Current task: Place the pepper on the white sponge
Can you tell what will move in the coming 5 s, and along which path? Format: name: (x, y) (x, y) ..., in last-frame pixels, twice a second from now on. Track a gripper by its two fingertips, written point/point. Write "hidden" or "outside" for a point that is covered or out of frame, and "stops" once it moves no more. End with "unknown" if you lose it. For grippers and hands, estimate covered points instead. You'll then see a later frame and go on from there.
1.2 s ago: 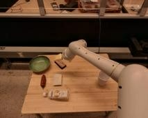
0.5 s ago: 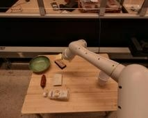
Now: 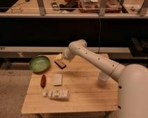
robot's right gripper: (68, 61)/(55, 60) (68, 61)/(55, 60) (68, 61)/(55, 60) (68, 61)/(55, 60) (67, 58)/(51, 59) (64, 57)/(49, 58) (66, 61)/(50, 64) (56, 69)/(40, 72) (50, 73)/(34, 76) (49, 76)/(34, 79) (48, 79)/(37, 82)

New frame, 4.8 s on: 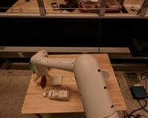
red pepper: (43, 81) (43, 81) (43, 81) (46, 78) (50, 74) (53, 76) (55, 79) (55, 80) (56, 79) stops
robot's right gripper: (48, 78)/(36, 81) (49, 79)/(38, 82) (45, 79)/(38, 80) (46, 75)/(39, 77) (53, 71)/(46, 72) (57, 74)/(50, 75) (59, 76)/(51, 76) (59, 77)/(52, 78) (60, 77)/(53, 77) (59, 77)/(52, 77) (61, 76)/(50, 77)

